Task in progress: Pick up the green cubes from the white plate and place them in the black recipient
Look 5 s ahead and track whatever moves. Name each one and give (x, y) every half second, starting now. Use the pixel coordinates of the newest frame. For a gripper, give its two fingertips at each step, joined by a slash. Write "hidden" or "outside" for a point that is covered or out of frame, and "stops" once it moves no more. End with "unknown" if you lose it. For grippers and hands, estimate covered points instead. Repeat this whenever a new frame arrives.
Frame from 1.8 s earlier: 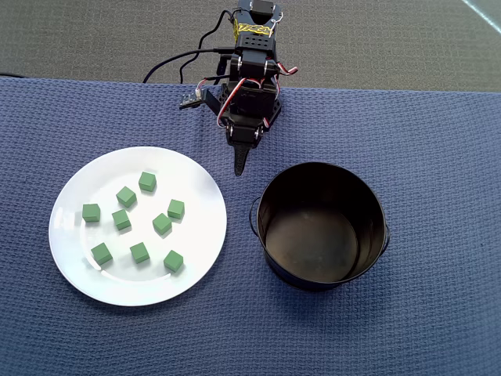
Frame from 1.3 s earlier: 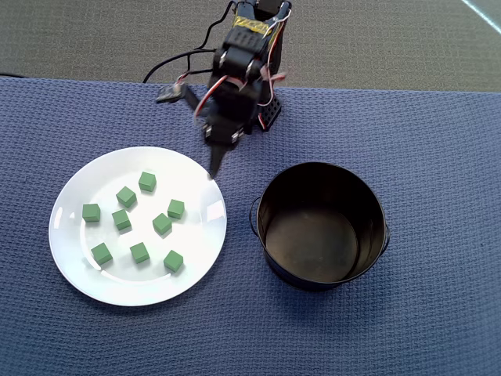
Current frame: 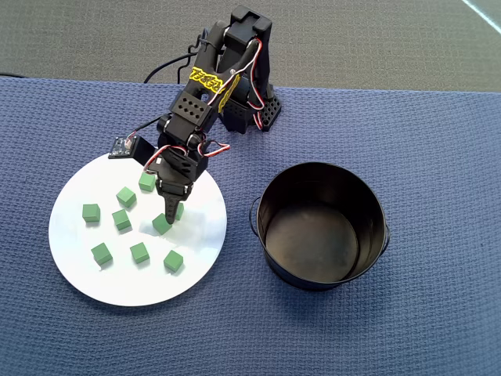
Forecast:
green cube: (176, 209) (181, 201) (186, 193) (221, 183) (296, 217) (307, 245) stops
green cube: (147, 182) (147, 182) (147, 182) (147, 182) (147, 182) (147, 182) (147, 182) (147, 182) (147, 182) (147, 182) (166, 180)
gripper: (179, 199)/(174, 216) (179, 202)/(176, 217) (177, 204)/(177, 207) (216, 185)/(215, 187) (296, 206)/(297, 213) (262, 184)/(261, 188) (176, 176)/(171, 183) (176, 174)/(164, 198) (169, 173)/(165, 194) (150, 179)/(147, 196) (150, 179)/(149, 181)

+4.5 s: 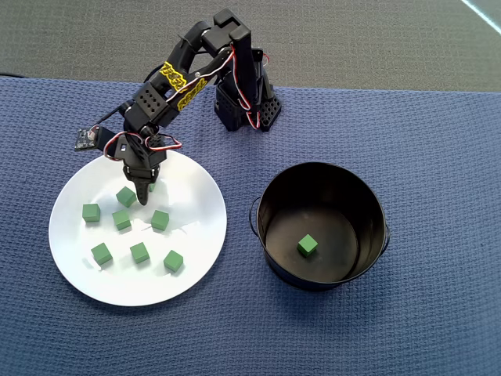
green cube: (307, 245) (307, 245) (307, 245) (307, 245) (320, 257) (323, 260) stops
green cube: (147, 182) (166, 180) (257, 176) (292, 215) (283, 227) stops
green cube: (160, 220) (160, 220) (160, 220) (160, 220) (160, 220) (160, 220) (160, 220) (160, 220) (160, 220) (161, 218) (222, 221)
gripper: (150, 179)/(147, 196) (150, 179)/(149, 181) (255, 167)/(255, 170) (296, 205)/(297, 209) (258, 188)/(259, 212) (173, 194)/(157, 213) (163, 208)/(149, 227) (166, 209)/(161, 229) (159, 209)/(157, 227) (158, 211)/(158, 214) (173, 193)/(172, 196)

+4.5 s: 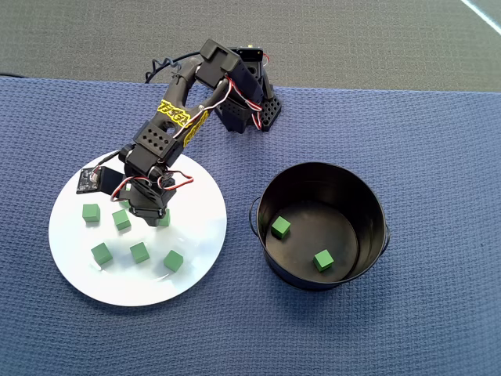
green cube: (161, 218) (222, 221) (283, 224) (305, 237) (305, 237) (305, 237) (305, 237) (305, 237) (305, 237) (305, 237) (304, 243)
green cube: (173, 261) (173, 261) (173, 261) (173, 261) (173, 261) (173, 261) (173, 261) (175, 260) (177, 246) (226, 212) (300, 196)
gripper: (158, 211)/(158, 214) (173, 193)/(172, 196) (284, 212)/(284, 214) (292, 214)/(305, 244) (181, 210)/(161, 235) (171, 226)/(147, 244) (181, 246)/(166, 265) (180, 252)/(166, 269) (176, 249)/(174, 251) (211, 203)/(209, 205) (308, 199)/(308, 202)

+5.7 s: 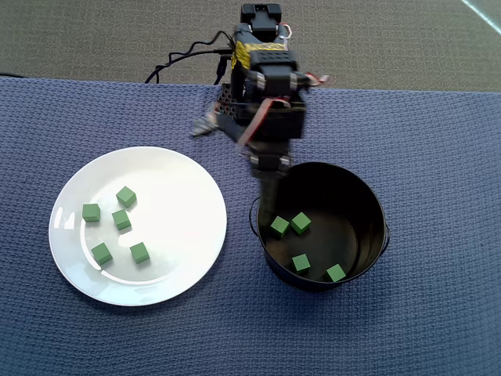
green cube: (301, 222) (301, 222) (301, 222) (301, 222) (301, 222) (301, 222) (301, 222) (301, 222) (301, 222) (297, 218) (292, 211)
green cube: (126, 197) (126, 197) (126, 197) (126, 197) (126, 197) (127, 197) (130, 197) (149, 181) (228, 189) (285, 212) (320, 241)
gripper: (267, 200)/(269, 227) (160, 178)/(152, 203) (138, 171)/(138, 196) (117, 180)/(131, 199) (115, 184)/(132, 201) (110, 190)/(121, 202) (117, 196)/(119, 199) (133, 181)/(134, 184) (220, 179)/(222, 182) (291, 220)/(293, 222) (295, 212)/(320, 236)

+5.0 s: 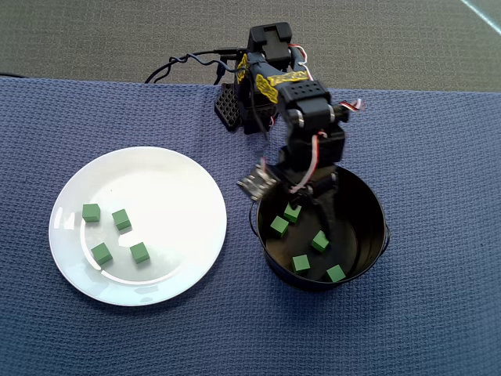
green cube: (121, 219) (121, 219) (121, 219) (121, 219) (121, 219) (123, 215) (168, 200) (262, 194) (300, 225) (308, 237) (308, 237)
gripper: (295, 212)/(320, 236) (168, 206)/(167, 226) (129, 201)/(123, 226) (122, 203)/(119, 226) (124, 213)/(132, 234) (116, 218)/(117, 221) (141, 189)/(140, 192) (270, 197)/(271, 200) (294, 210)/(311, 232) (238, 201)/(251, 232) (148, 215)/(156, 247)

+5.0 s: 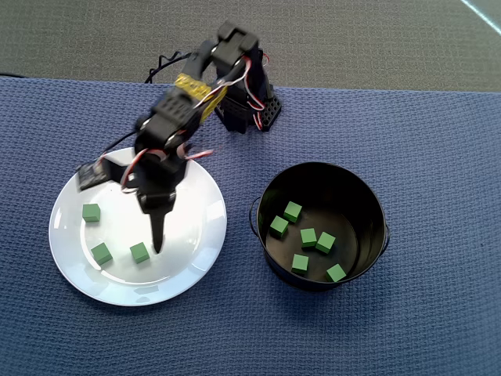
green cube: (139, 252) (139, 252) (139, 252) (139, 251) (139, 217) (243, 208) (271, 227) (299, 245) (316, 256) stops
gripper: (148, 215)/(156, 247) (130, 230)/(140, 256) (137, 242)/(144, 264) (138, 249)/(139, 252) (138, 220)/(138, 223) (238, 209)/(239, 211) (310, 223)/(312, 226) (251, 223)/(268, 252) (123, 231)/(135, 257) (98, 240)/(110, 262) (87, 245)/(99, 264)

